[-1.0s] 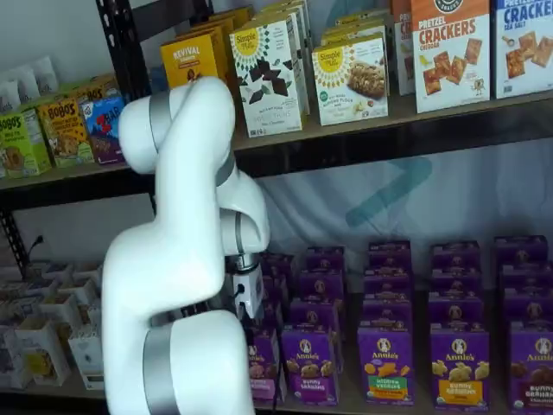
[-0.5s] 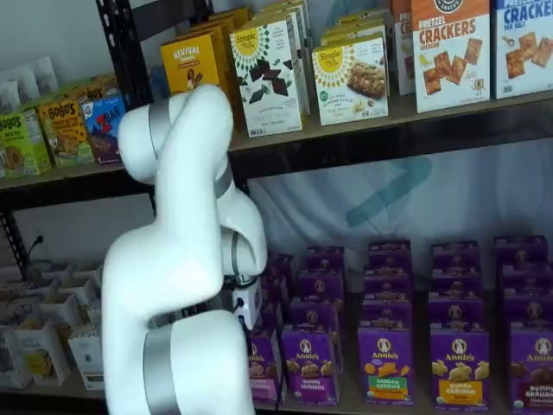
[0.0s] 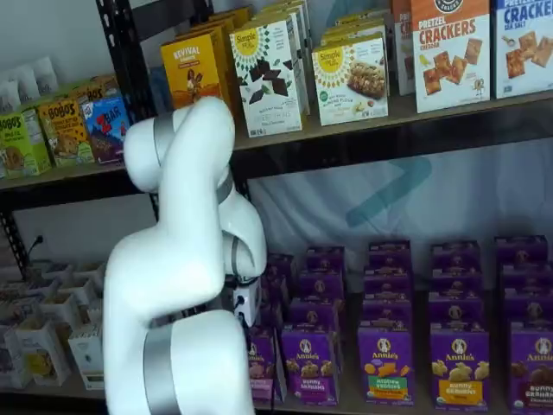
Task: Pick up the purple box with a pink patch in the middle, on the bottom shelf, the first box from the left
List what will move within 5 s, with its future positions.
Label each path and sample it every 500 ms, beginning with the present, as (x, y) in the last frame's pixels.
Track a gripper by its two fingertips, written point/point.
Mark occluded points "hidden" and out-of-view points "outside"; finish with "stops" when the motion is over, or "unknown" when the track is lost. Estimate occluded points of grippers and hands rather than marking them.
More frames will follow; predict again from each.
gripper: (247, 346)/(256, 319) (251, 347)/(260, 321) (254, 354)/(263, 329) (256, 360)/(264, 335) (257, 360)/(263, 340) (257, 360)/(264, 342) (258, 361)/(263, 344) (258, 359)/(263, 344) (259, 358)/(263, 347) stops

